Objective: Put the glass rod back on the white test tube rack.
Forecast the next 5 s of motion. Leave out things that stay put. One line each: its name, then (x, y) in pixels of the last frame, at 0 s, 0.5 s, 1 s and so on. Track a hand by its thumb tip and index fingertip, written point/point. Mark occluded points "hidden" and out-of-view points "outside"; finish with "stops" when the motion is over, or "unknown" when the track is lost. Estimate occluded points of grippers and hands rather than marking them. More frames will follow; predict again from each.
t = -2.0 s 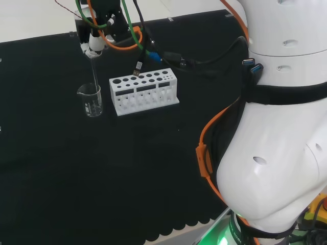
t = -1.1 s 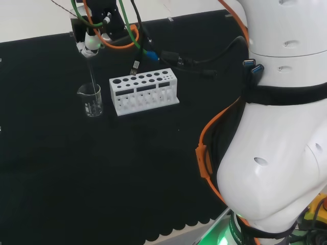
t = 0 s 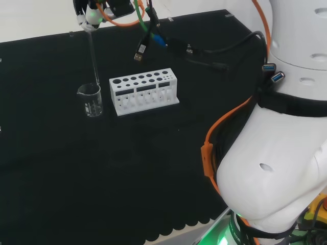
clear glass rod: (93, 51) (107, 42) (126, 37) (136, 36) (152, 35) (167, 34) (170, 34) (171, 35) (169, 35) (165, 36) (161, 37)
black and white robot hand: (90, 29)/(83, 24) (104, 19)/(97, 14) (125, 15)/(119, 11) (134, 14)/(129, 9) (152, 13)/(147, 9) (168, 12)/(163, 8) (172, 12)/(167, 8) (173, 13)/(168, 9) (171, 13)/(166, 9) (167, 14)/(162, 10) (162, 15)/(157, 11)

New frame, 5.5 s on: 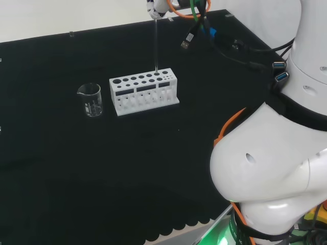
clear glass rod: (156, 38) (160, 39) (157, 41) (154, 43) (154, 43) (156, 44) (157, 47) (158, 52) (158, 57) (159, 61) (159, 64)
black and white robot hand: (157, 16)/(152, 12) (161, 17)/(156, 12) (158, 19)/(153, 14) (154, 21)/(149, 16) (154, 22)/(149, 17) (156, 22)/(151, 17) (157, 26)/(152, 21) (158, 32)/(153, 27) (159, 37)/(154, 32) (159, 41)/(154, 36) (159, 44)/(154, 39)

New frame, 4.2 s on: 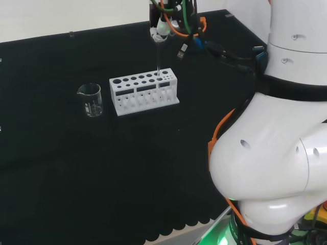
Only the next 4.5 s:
clear glass rod: (158, 59) (159, 62) (159, 65) (159, 67) stops
black and white robot hand: (159, 39)/(154, 34) (159, 42)/(154, 37) (159, 45)/(154, 40) (160, 48)/(154, 43) (161, 49)/(156, 44) (159, 47)/(154, 40) (159, 48)/(151, 32) (162, 49)/(155, 31) (166, 45)/(160, 27) (169, 43)/(162, 25)

